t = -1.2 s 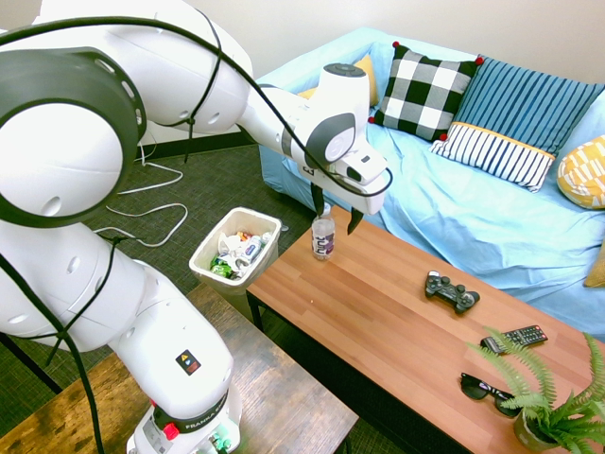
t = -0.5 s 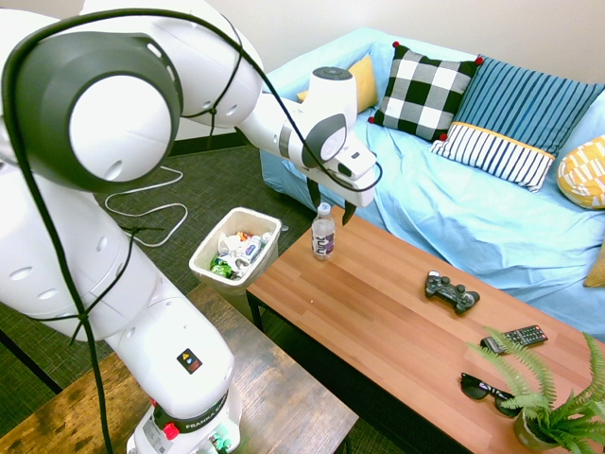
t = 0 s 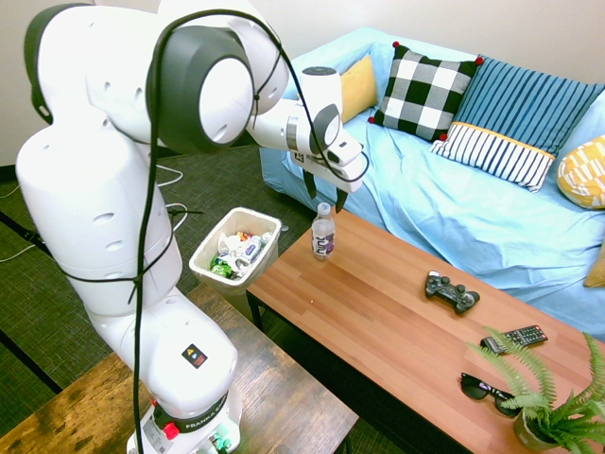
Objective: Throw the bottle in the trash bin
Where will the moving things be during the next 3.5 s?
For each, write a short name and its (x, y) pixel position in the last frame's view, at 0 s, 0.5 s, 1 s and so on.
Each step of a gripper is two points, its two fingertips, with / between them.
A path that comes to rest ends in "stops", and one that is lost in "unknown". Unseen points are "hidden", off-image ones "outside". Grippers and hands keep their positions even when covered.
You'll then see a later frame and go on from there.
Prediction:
clear plastic water bottle: (323, 234) (323, 234) (323, 234) (321, 230) (315, 218) (267, 201) (247, 206) (242, 211)
gripper: (339, 211)/(317, 198) (334, 220)/(313, 209) (336, 224)/(315, 212) (333, 221)/(319, 213) (326, 210)/(318, 205) (260, 177)/(252, 174) (244, 192)/(236, 190) (242, 194)/(234, 192)

